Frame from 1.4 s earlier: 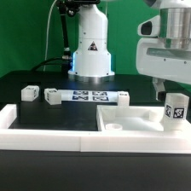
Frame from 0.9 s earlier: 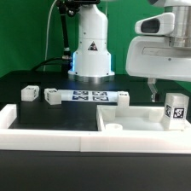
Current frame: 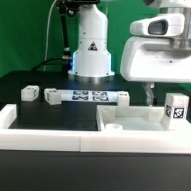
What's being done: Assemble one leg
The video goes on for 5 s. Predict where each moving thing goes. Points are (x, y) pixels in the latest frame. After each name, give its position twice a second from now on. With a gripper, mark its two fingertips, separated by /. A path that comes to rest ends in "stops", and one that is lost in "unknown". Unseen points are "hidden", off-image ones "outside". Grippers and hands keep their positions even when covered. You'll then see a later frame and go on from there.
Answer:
white table leg with tags: (176, 112) (171, 110) (171, 111) (172, 113) (173, 113) (174, 113) (175, 113) (175, 113) (175, 113) (173, 112) (173, 112)
white square tabletop: (141, 121) (136, 120) (138, 120) (140, 121) (141, 121) (141, 121) (141, 121) (141, 121) (141, 121) (139, 121) (139, 121)
gripper: (156, 106)/(189, 107) (165, 107)/(181, 107) (164, 106)/(181, 108) (166, 107)/(178, 111) (169, 107)/(176, 111) (168, 106)/(178, 112) (161, 106)/(189, 113) (160, 106)/outside (157, 108)/outside (167, 108)/(182, 109) (166, 108)/(182, 110)

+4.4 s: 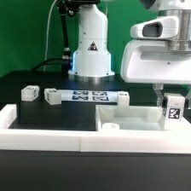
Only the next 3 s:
gripper: (167, 108)/(183, 109) (166, 108)/(182, 109) (166, 108)/(179, 111) (171, 108)/(177, 111) (172, 108)/(176, 111) (164, 107)/(188, 113) (161, 107)/outside

